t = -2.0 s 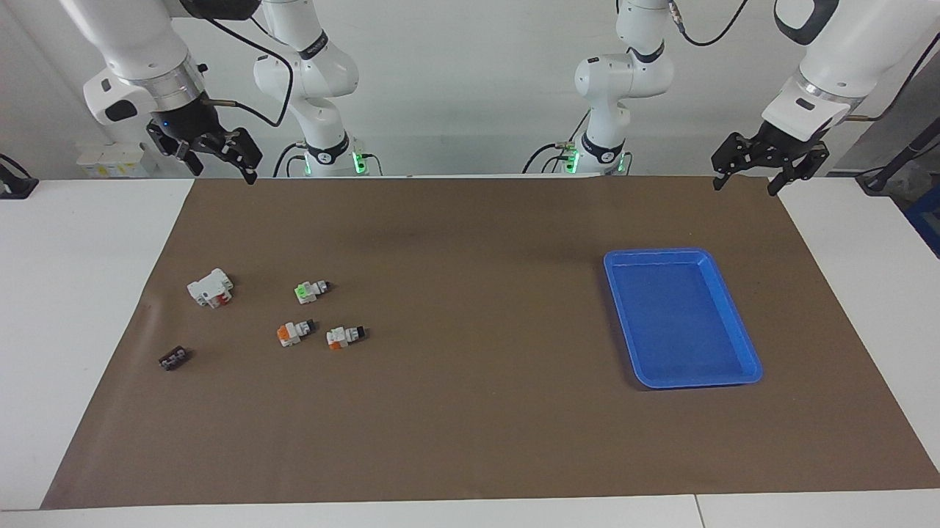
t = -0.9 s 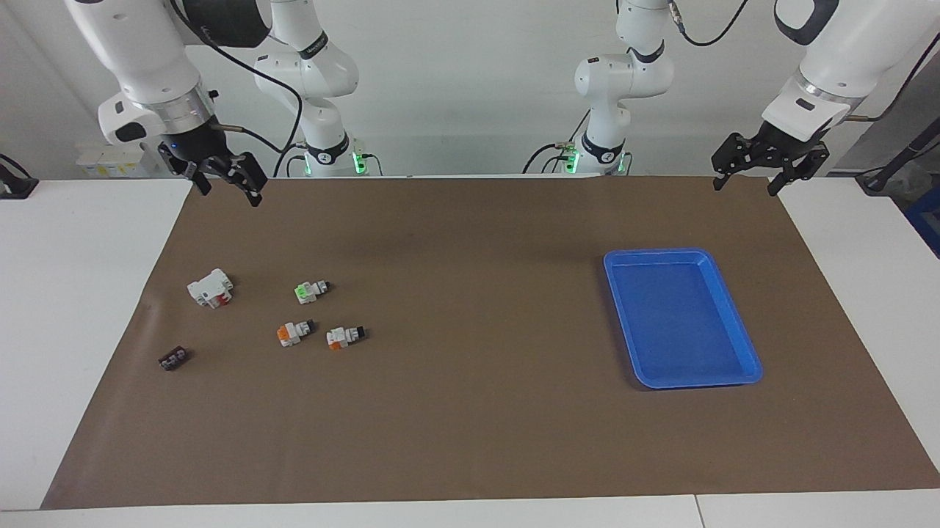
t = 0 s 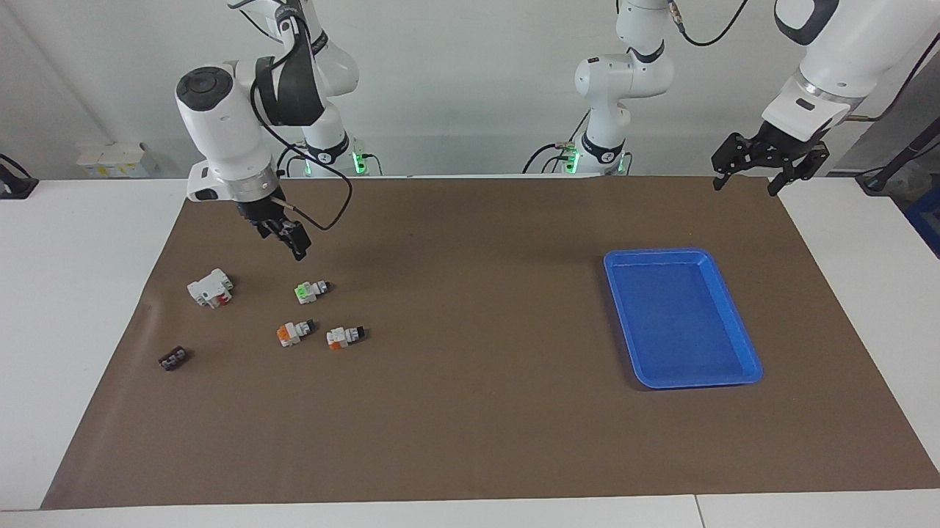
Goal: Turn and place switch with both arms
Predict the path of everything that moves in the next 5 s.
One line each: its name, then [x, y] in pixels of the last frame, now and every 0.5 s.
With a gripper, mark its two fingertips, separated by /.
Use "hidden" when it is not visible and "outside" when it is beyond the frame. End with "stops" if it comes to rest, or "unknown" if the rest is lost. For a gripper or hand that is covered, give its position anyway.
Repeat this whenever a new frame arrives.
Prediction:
white switch with green button and black knob: [310, 292] [310, 292] [310, 292] [310, 291] [313, 289] [332, 279] [393, 251] [473, 207] [530, 177] [545, 172] [550, 172]
robot's left gripper: [720, 186]/[771, 191] [719, 186]/[770, 191] [717, 186]/[768, 191] [719, 185]/[770, 190] [720, 186]/[772, 191] [721, 186]/[773, 191] [721, 186]/[773, 191] [720, 186]/[772, 190] [707, 182]/[759, 188] [662, 171]/[701, 187] [612, 147]/[635, 174]
robot's right gripper: [268, 237]/[301, 257] [294, 260]/[319, 285] [290, 271]/[309, 297] [296, 278]/[313, 303] [305, 287]/[316, 305] [321, 282]/[328, 294] [392, 253]/[395, 268] [477, 206]/[480, 223] [532, 177]/[536, 194] [554, 176]/[559, 191] [554, 176]/[559, 191]

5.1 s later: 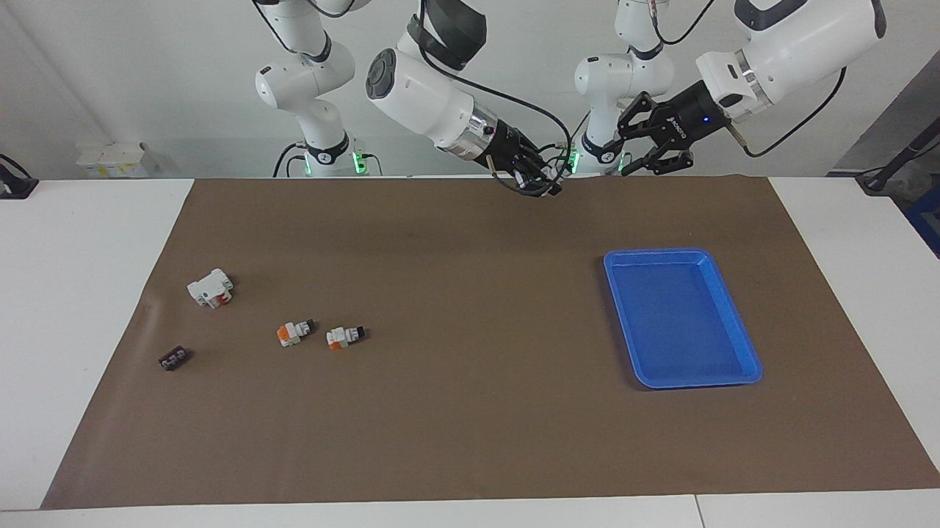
white switch with green button and black knob: [551, 172] [551, 172] [551, 172] [551, 172] [550, 171] [548, 167] [546, 163] [544, 163] [540, 161] [535, 160] [551, 175]
robot's left gripper: [606, 150]/[624, 172] [571, 160]/[588, 180] [562, 159]/[576, 175] [568, 165]/[572, 168] [567, 164]/[571, 167] [566, 158]/[569, 159] [563, 155]/[565, 154] [563, 156]/[564, 153] [563, 155]/[563, 152] [555, 147]/[555, 143] [566, 157]/[566, 154]
robot's right gripper: [554, 176]/[559, 191] [554, 176]/[558, 192] [554, 177]/[558, 192] [553, 177]/[557, 192] [552, 176]/[557, 192] [550, 170]/[556, 185] [548, 166]/[553, 182] [547, 166]/[552, 181] [547, 166]/[552, 181] [542, 164]/[551, 189] [505, 145]/[524, 177]

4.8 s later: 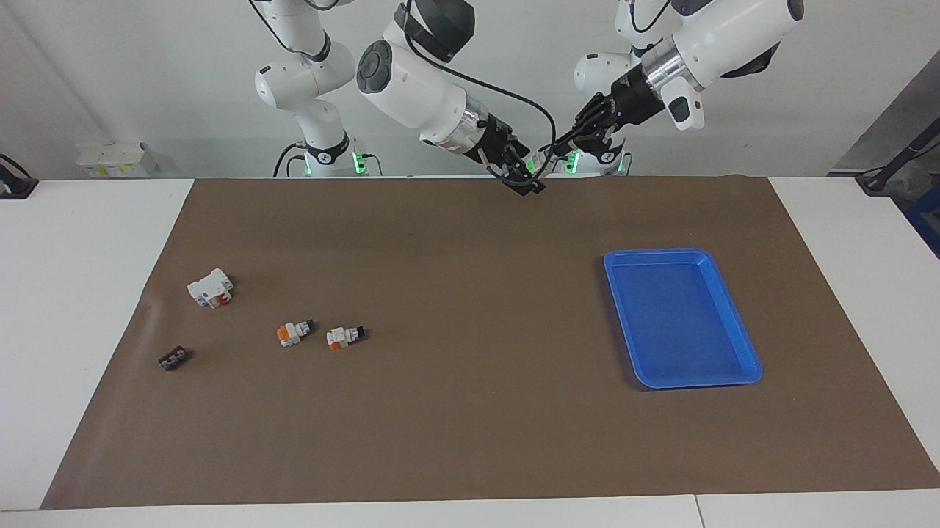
white switch with green button and black knob: [533, 161] [569, 189] [616, 217] [639, 251] [644, 273] stops
robot's left gripper: [559, 150]/[559, 147] [580, 170]/[582, 167] [630, 203]/[631, 201] [652, 245]/[655, 244] [652, 266]/[656, 266] [651, 264]/[682, 266] [671, 211]/[718, 218] [702, 184]/[757, 191] [704, 172]/[759, 179] [705, 168]/[757, 173] [706, 167]/[757, 171]
robot's right gripper: [528, 157]/[542, 188] [467, 148]/[492, 174] [373, 185]/[409, 202] [236, 206]/[281, 214] [202, 191]/[252, 199] [203, 190]/[254, 197] [206, 190]/[258, 197] [205, 189]/[258, 196] [207, 184]/[259, 191] [215, 184]/[266, 190] [206, 184]/[259, 191]

